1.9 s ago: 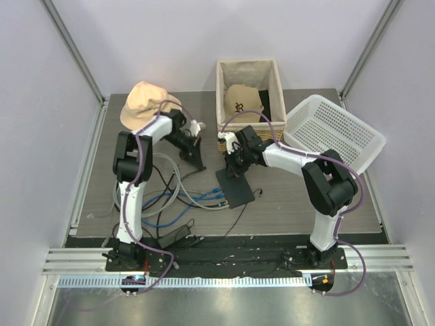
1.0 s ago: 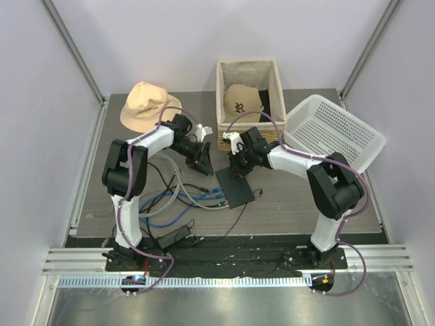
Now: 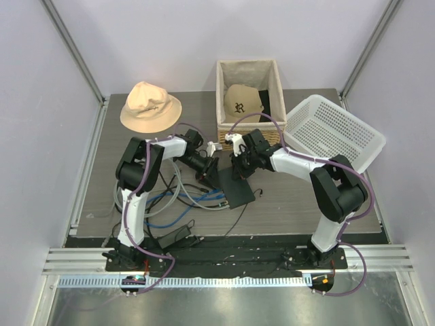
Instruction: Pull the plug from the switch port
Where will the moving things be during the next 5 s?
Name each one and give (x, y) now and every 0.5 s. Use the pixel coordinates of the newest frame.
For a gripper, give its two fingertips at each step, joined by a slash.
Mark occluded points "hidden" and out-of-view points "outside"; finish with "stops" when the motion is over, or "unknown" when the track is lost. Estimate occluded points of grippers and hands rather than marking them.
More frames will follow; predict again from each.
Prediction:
blue ethernet cable: (175, 213) (175, 215) (175, 215) (175, 216) (175, 215) (169, 215) (160, 190) (158, 188) stops
grey ethernet cable: (163, 189) (164, 190) (164, 190) (165, 191) (165, 190) (165, 191) (166, 188) (168, 186) (172, 187) stops
robot's left gripper: (218, 190)/(222, 189) (220, 190)/(220, 190) (220, 190)/(220, 190) (220, 191)/(220, 191) (220, 189)/(220, 189) (211, 190)/(211, 190) (179, 134)/(180, 134) (191, 151)/(191, 151) (213, 183)/(213, 183) (224, 164)/(224, 164) (212, 159)/(214, 158)
robot's right gripper: (234, 177)/(234, 177) (235, 178)/(235, 178) (235, 178)/(235, 178) (235, 179)/(235, 179) (235, 178)/(235, 178) (235, 179)/(235, 179) (235, 179)/(235, 179) (239, 163)/(243, 161) (250, 133)/(250, 133) (254, 140)/(254, 140) (247, 176)/(247, 176)

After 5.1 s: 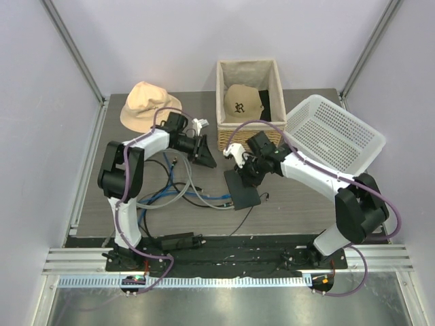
robot's left gripper: (214, 166)/(216, 165) (216, 184)/(221, 182) (222, 191)/(227, 189) (224, 194)/(228, 192) (225, 196)/(228, 195) (226, 196)/(230, 195) (229, 196)/(232, 195) (230, 196)/(232, 196) stops
robot's right gripper: (245, 184)/(245, 184) (246, 195)/(246, 195) (243, 194)/(243, 194) (242, 194)/(242, 194) (242, 194)/(242, 194) (241, 194)/(241, 194) (241, 194)/(241, 194) (241, 194)/(241, 194) (241, 194)/(241, 194) (238, 192)/(238, 192) (237, 192)/(237, 192)

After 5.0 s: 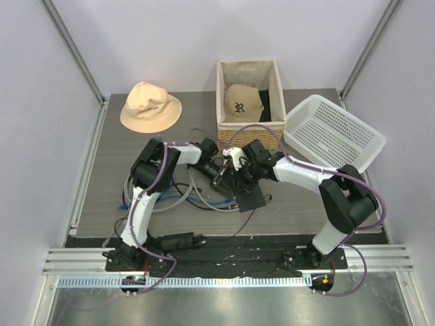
black network switch: (247, 190) (247, 190) (247, 190) (247, 190) (245, 183) (242, 176) stops
blue ethernet cable: (177, 201) (168, 194) (163, 184) stops
robot's left gripper: (232, 198)/(232, 198) (212, 180)/(212, 180) (183, 135)/(188, 135) (192, 148)/(197, 147) (192, 153)/(197, 152) (197, 153)/(202, 151) (219, 170)/(224, 169) (222, 184)/(229, 183) (227, 190)/(233, 188) (229, 192)/(234, 191) (230, 193)/(234, 192)
robot's right gripper: (237, 192)/(237, 192) (239, 190)/(239, 190) (248, 184)/(248, 184) (248, 202)/(248, 202) (248, 208)/(248, 208) (247, 187)/(247, 187) (247, 176)/(247, 176) (245, 180)/(245, 180) stops

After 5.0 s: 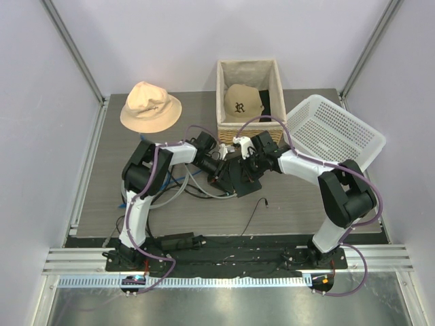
blue ethernet cable: (165, 186) (165, 186) (165, 186) (165, 186) (165, 185) (162, 183) (159, 181) stops
black ethernet cable: (172, 183) (172, 183) (172, 183) (172, 183) (168, 181) (156, 170) (153, 167) stops
robot's left gripper: (230, 193)/(234, 192) (232, 193)/(233, 192) (233, 192)/(233, 192) (232, 191)/(232, 191) (229, 193)/(230, 193) (185, 144)/(186, 144) (181, 143)/(192, 137) (193, 158)/(202, 156) (211, 176)/(219, 178) (221, 188)/(229, 190) (228, 196)/(234, 196)
robot's right gripper: (242, 181)/(242, 181) (243, 181)/(243, 181) (243, 181)/(243, 181) (243, 181)/(243, 181) (243, 181)/(243, 181) (243, 181)/(243, 181) (246, 181)/(246, 181) (267, 141)/(267, 141) (258, 181)/(258, 181) (259, 187)/(259, 187) (253, 191)/(253, 191)

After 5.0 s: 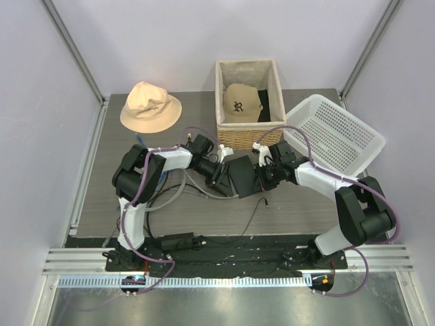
black network switch: (244, 177) (244, 177) (244, 176) (244, 176) (244, 175) (242, 174) (241, 173) (241, 179) (240, 181) (235, 180) (229, 179)
grey ethernet cable: (168, 183) (168, 183) (168, 183) (168, 183) (168, 183) (168, 183) (168, 183) (166, 183) (165, 183) (162, 182) (158, 179)
robot's left gripper: (227, 195)/(233, 195) (233, 200)/(240, 199) (233, 199)/(242, 198) (237, 198)/(242, 197) (238, 198)/(241, 197) (238, 196)/(238, 196) (240, 194)/(240, 194) (232, 200)/(232, 200) (229, 202)/(229, 202) (222, 200)/(222, 200) (213, 197)/(213, 197)
robot's right gripper: (254, 190)/(254, 190) (252, 191)/(252, 191) (251, 191)/(251, 191) (250, 191)/(250, 191) (250, 191)/(250, 191) (250, 191)/(250, 191) (252, 194)/(252, 194) (249, 184)/(249, 184) (240, 185)/(240, 185) (238, 182)/(238, 182) (240, 176)/(240, 176)

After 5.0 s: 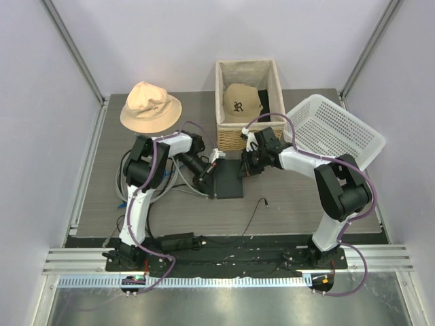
black network switch: (229, 179) (230, 179) (230, 180) (232, 180) (232, 181) (234, 182) (237, 183) (240, 184) (241, 185) (237, 188) (235, 189)
robot's left gripper: (213, 197)/(213, 197) (213, 198)/(218, 195) (217, 196)/(221, 193) (220, 195)/(223, 193) (219, 196)/(223, 195) (222, 198)/(223, 197) (226, 200)/(226, 200) (227, 200)/(228, 200) (229, 202)/(229, 202) (221, 202)/(221, 202) (207, 201)/(207, 201)
robot's right gripper: (240, 176)/(240, 176) (239, 180)/(239, 180) (236, 182)/(236, 182) (234, 182)/(234, 182) (234, 182)/(234, 182) (236, 183)/(236, 183) (237, 183)/(237, 183) (238, 184)/(238, 184) (239, 185)/(239, 185) stops

